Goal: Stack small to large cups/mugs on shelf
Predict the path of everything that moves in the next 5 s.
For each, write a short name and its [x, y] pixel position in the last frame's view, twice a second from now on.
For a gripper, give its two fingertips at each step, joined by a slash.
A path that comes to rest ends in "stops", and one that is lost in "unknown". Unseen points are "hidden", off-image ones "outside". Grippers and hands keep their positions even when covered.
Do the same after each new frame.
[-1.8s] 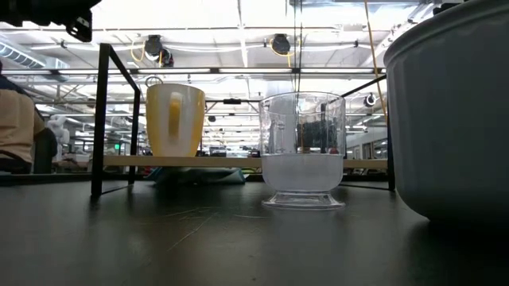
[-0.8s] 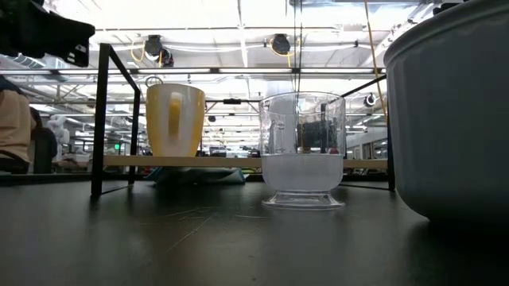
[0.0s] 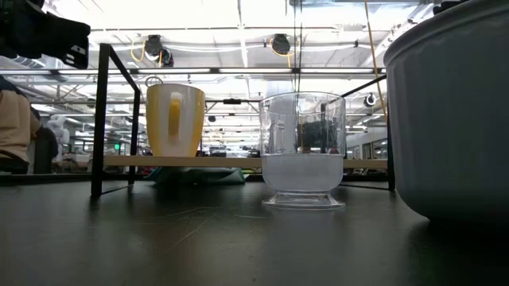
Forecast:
right gripper: [477, 26]/[489, 26] [477, 26]/[489, 26] [477, 26]/[489, 26] [477, 26]/[489, 26] [477, 26]/[489, 26] [473, 20]/[486, 20] [462, 17]/[478, 16] [437, 16]/[461, 12] [420, 0]/[462, 0] [416, 0]/[468, 0] [425, 4]/[479, 2]

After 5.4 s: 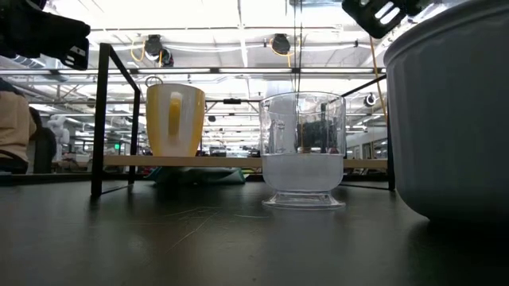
gray ceramic mug: [482, 113] [482, 113] [482, 113] [480, 106] [470, 71] [459, 47] [446, 37] [428, 41] [392, 36] [352, 44] [316, 65]
right gripper: [425, 20]/[485, 12] [414, 79]/[468, 63] [415, 102]/[455, 87] [425, 90]/[437, 84] [425, 61]/[436, 55] [424, 37]/[434, 32] [422, 23]/[431, 18] [417, 24]/[426, 19] [389, 16]/[397, 13] [355, 25]/[363, 23] [320, 50]/[328, 49]

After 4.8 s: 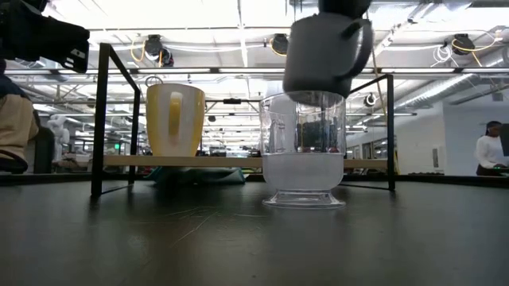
gray ceramic mug: [324, 60] [302, 73] [297, 90] [291, 108] [285, 125] [283, 126] [280, 126] stops
left gripper: [89, 33]/[85, 37] [89, 33]/[85, 37] [90, 36]/[86, 41] [91, 39]/[87, 44] [92, 42]/[88, 47] [92, 41]/[88, 45] [92, 41]/[88, 45] [92, 41]/[88, 45] [92, 40]/[88, 45] [93, 35]/[89, 40] [95, 17]/[91, 22]
right gripper: [328, 44]/[336, 42] [308, 60]/[316, 60] [302, 78]/[310, 78] [297, 96]/[304, 96] [292, 114]/[298, 114] [290, 115]/[297, 115] [285, 114]/[295, 115] [278, 111]/[290, 112] [274, 85]/[288, 89] [299, 23]/[321, 35] [340, 8]/[357, 33]

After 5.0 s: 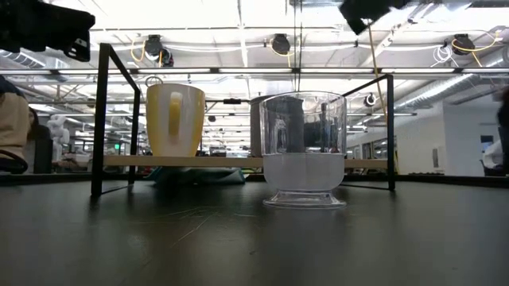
left gripper: [95, 17]/[91, 22] [95, 17]/[91, 22] [95, 17]/[91, 22] [93, 13]/[89, 17] [87, 2]/[80, 3] outside outside [278, 17]/[270, 24] [281, 21]/[274, 28] [285, 26]/[278, 32] [286, 59]/[278, 64]
right gripper: [340, 8]/[357, 33] [420, 24]/[455, 14] [446, 30]/[485, 20] [452, 30]/[491, 20] [452, 30]/[491, 20] [464, 22]/[498, 12] [479, 12]/[507, 2] [483, 7]/[507, 0] [485, 14]/[507, 6] [488, 25]/[507, 14] [488, 23]/[507, 13]

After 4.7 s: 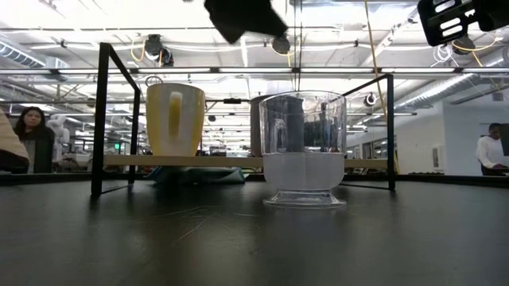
clear footed mug: [303, 149] [303, 149] [302, 149] [300, 149] [299, 149] [300, 150] [303, 150] [305, 151] [333, 151] [360, 151] [382, 151]
left gripper: [286, 28]/[279, 34] [286, 79]/[277, 84] [297, 86]/[273, 91] [311, 82]/[268, 87] [325, 77]/[264, 83] [325, 85]/[277, 91] [322, 96]/[294, 102] [318, 106]/[311, 112] [346, 105]/[339, 110] [374, 103]/[366, 109] [397, 102]/[388, 107]
right gripper: [489, 29]/[507, 17] [487, 20]/[507, 10] [487, 18]/[507, 8] [487, 18]/[507, 8] [487, 18]/[507, 8] [487, 19]/[507, 9] [487, 20]/[507, 9] [488, 21]/[507, 10] [495, 22]/[507, 11] [503, 23]/[507, 12] [507, 24]/[507, 13]

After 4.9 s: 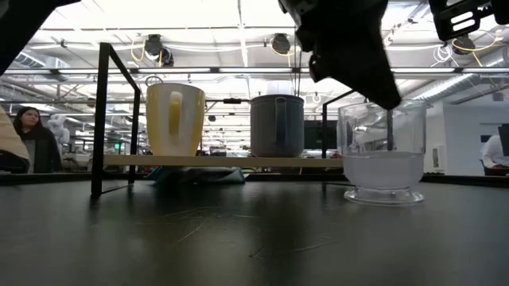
left gripper: [397, 102]/[388, 107] outside outside outside [162, 0]/[154, 2] [134, 24]/[127, 27] [115, 29]/[110, 33] [114, 37]/[109, 41] stops
right gripper: [507, 24]/[507, 13] [507, 24]/[507, 13] [507, 24]/[507, 13] [507, 24]/[507, 13] [503, 8]/[507, 3] [471, 10]/[501, 0] [424, 33]/[460, 24] [392, 4]/[425, 0] [335, 25]/[376, 40] [363, 87]/[382, 75] [381, 114]/[388, 100]

